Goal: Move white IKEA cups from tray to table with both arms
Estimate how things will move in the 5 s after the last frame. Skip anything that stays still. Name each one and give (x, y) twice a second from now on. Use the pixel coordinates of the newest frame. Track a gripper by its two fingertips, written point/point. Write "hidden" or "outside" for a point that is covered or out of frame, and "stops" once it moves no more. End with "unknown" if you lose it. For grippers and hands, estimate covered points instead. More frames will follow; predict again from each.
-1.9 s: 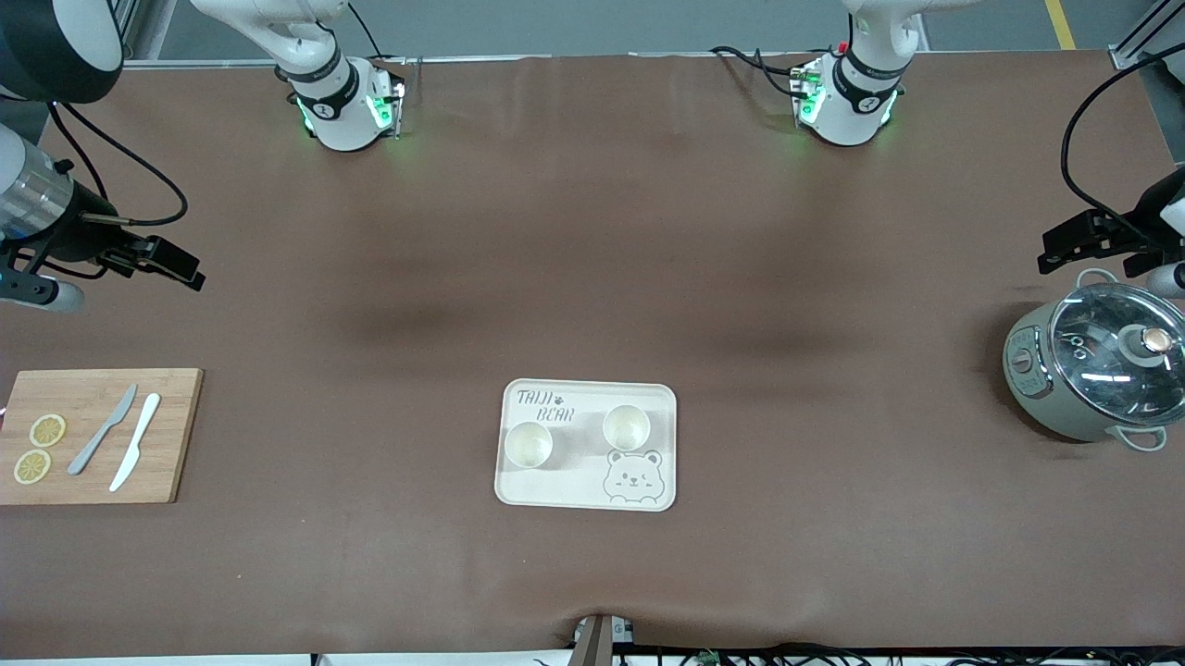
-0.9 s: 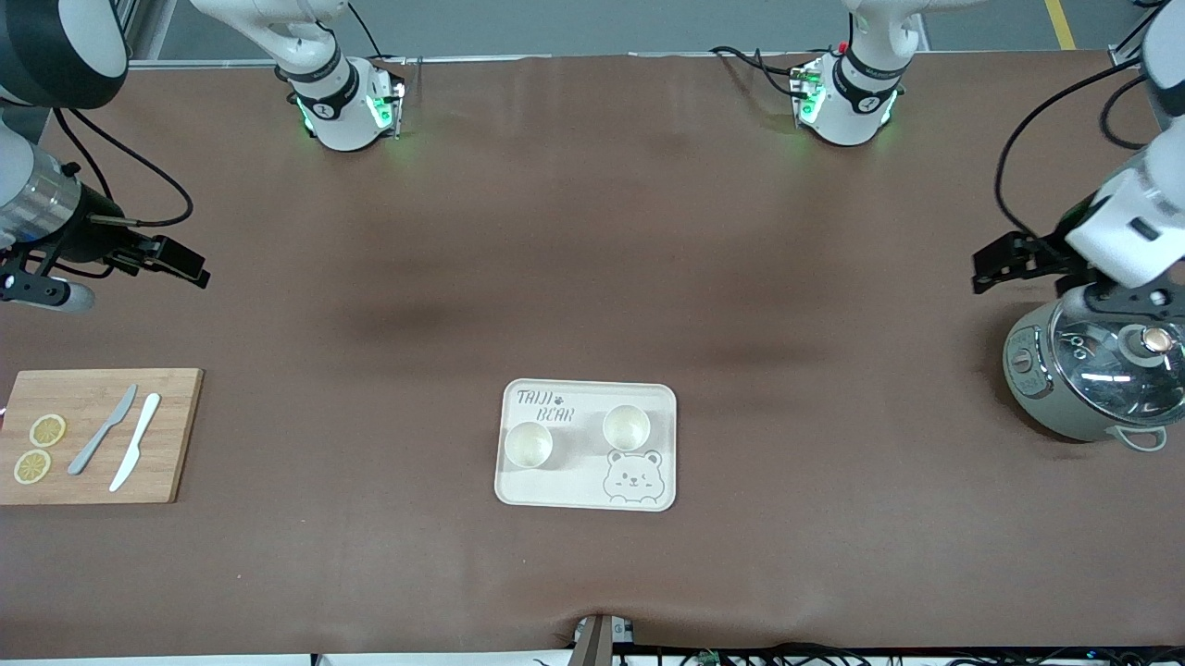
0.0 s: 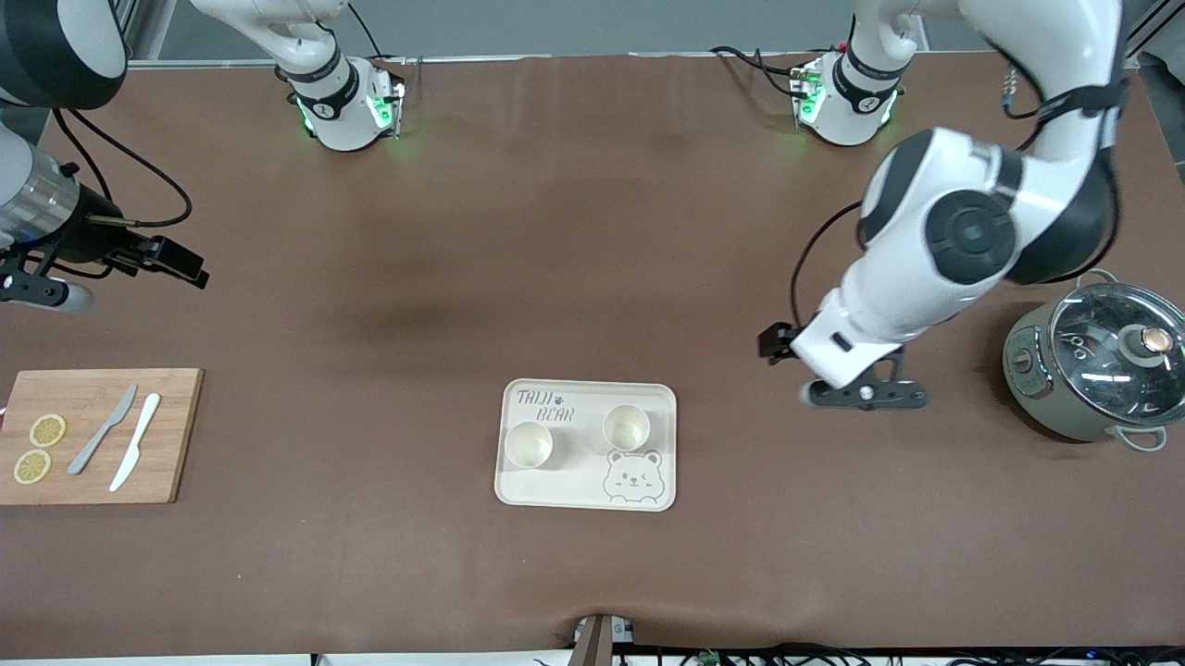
white cup: (628, 427) (628, 427) (628, 427) (628, 427) (628, 427) (628, 427) (628, 427) (628, 427) (622, 425) (621, 424) (657, 421)
robot's left gripper: (775, 358)/(840, 360) (696, 392)/(755, 394) (653, 408)/(711, 412) (649, 423)/(704, 427) (637, 426)/(690, 430) (625, 420)/(677, 425) (621, 422)/(673, 428) (622, 426)/(669, 429) (631, 428)/(642, 427) (636, 429)/(638, 429) (676, 427)/(678, 427)

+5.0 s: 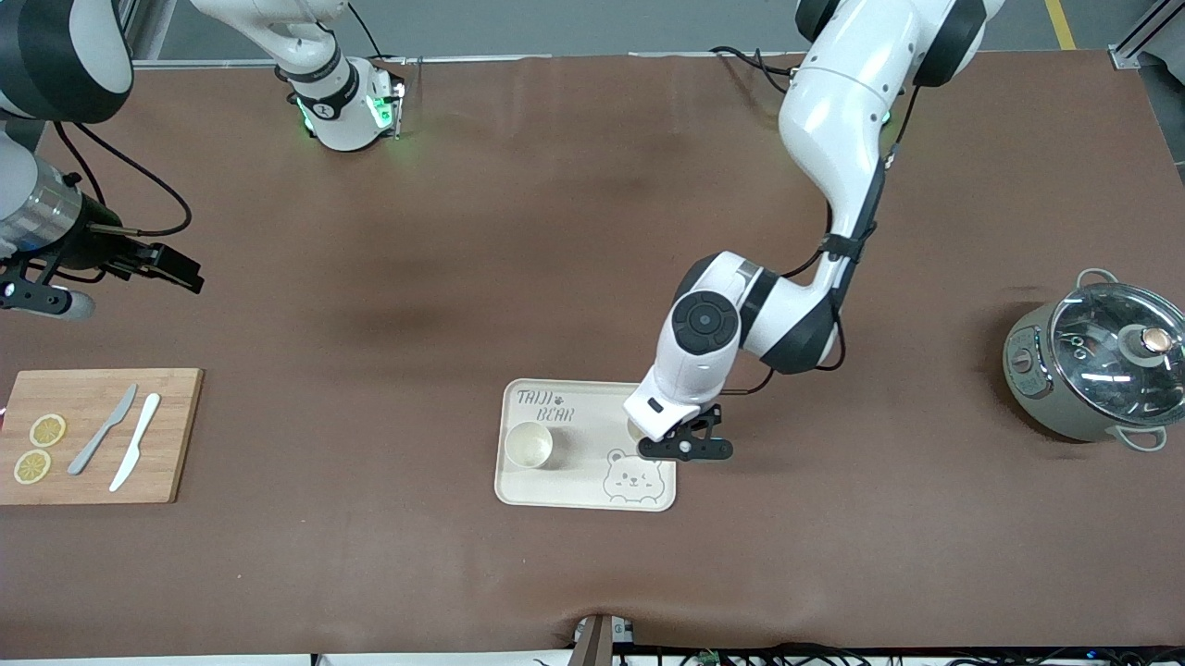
white cup: (650, 424) (724, 402) (780, 384) (816, 369) (851, 355) (874, 340) (884, 331) stops
robot's left gripper: (671, 430)/(672, 430) (749, 406)/(751, 407) (805, 403)/(807, 404) (856, 383)/(858, 384) (868, 364)/(870, 365) (895, 349)/(896, 349) (903, 342)/(904, 342) (901, 335)/(903, 336) (899, 331)/(900, 332) (891, 331)/(911, 339) (885, 327)/(926, 345)
robot's right gripper: (134, 275)/(198, 286) (136, 280)/(201, 291) (182, 288)/(245, 303) (336, 317)/(391, 341) (409, 348)/(463, 368) (436, 372)/(494, 382) (437, 402)/(492, 414) (422, 435)/(471, 453) (451, 425)/(498, 449) (459, 424)/(503, 449) (474, 420)/(517, 446)

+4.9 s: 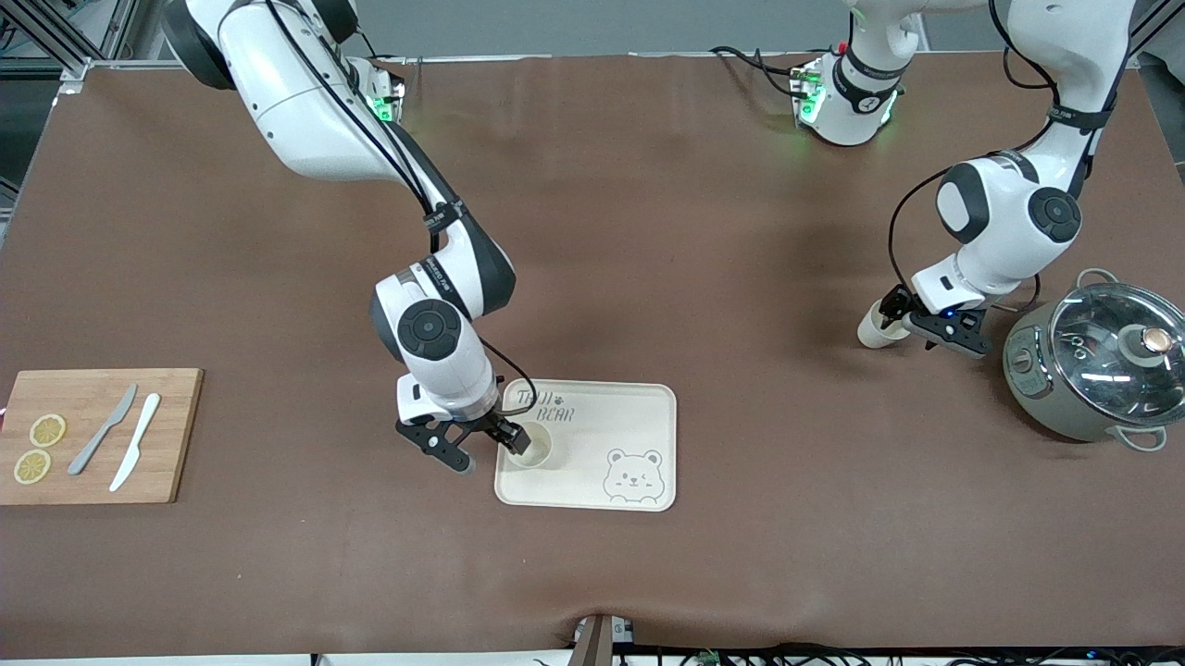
white cup: (530, 446) (530, 446) (530, 446) (530, 446) (530, 446) (530, 446) (528, 444) (525, 442) (511, 434) (411, 400) (312, 367)
robot's left gripper: (885, 327)/(926, 345) (886, 327)/(933, 347) (899, 325)/(949, 346) (917, 326)/(971, 345) (900, 318)/(962, 331) (915, 288)/(984, 295) (920, 270)/(993, 276) (930, 266)/(1005, 271) (946, 256)/(1024, 260) (940, 255)/(1017, 260) (936, 260)/(1012, 266)
robot's right gripper: (472, 421)/(515, 447) (486, 415)/(528, 441) (483, 417)/(525, 442) (484, 418)/(526, 443) (492, 421)/(527, 442) (502, 429)/(518, 438) (510, 434)/(511, 435) (511, 434)/(512, 435) (500, 428)/(502, 429) (412, 393)/(415, 394) (296, 364)/(299, 365)

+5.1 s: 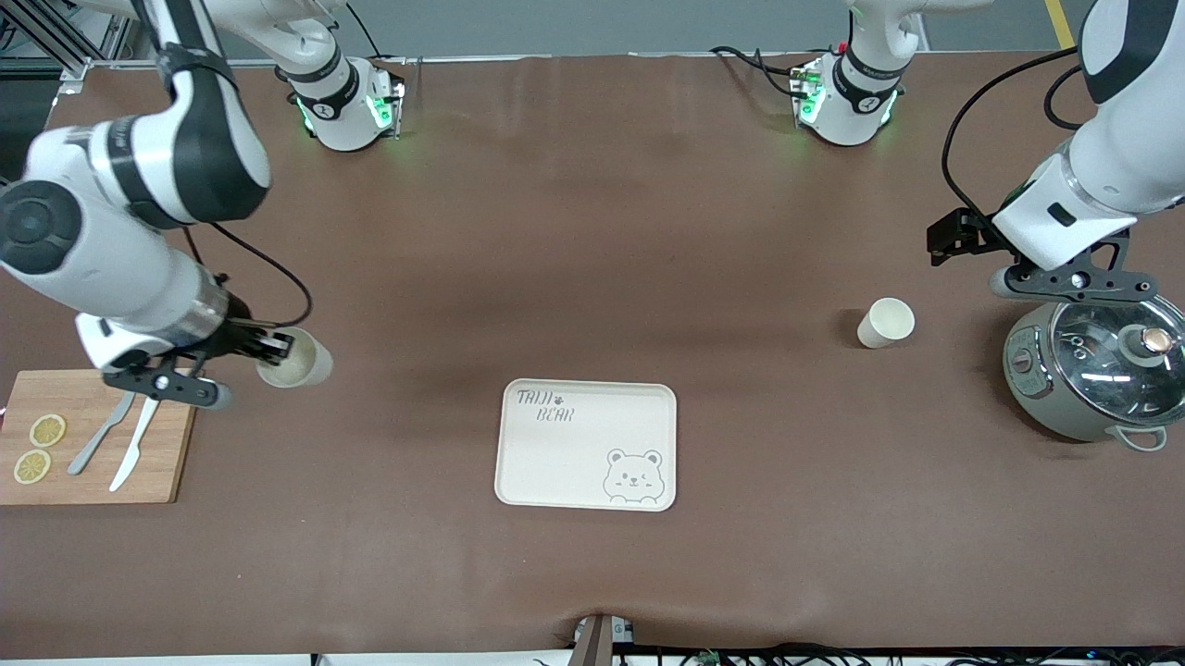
white cup: (294, 361) (230, 344) (245, 356) (265, 378) (286, 400) (298, 411) stops
robot's right gripper: (276, 358)/(279, 358) (208, 347)/(211, 347) (226, 358)/(228, 358) (249, 382)/(251, 383) (271, 403)/(272, 403) (282, 412)/(284, 413) (284, 417)/(286, 417) (284, 418)/(290, 418) (264, 414)/(304, 418) (231, 385)/(281, 389) (148, 286)/(211, 287)

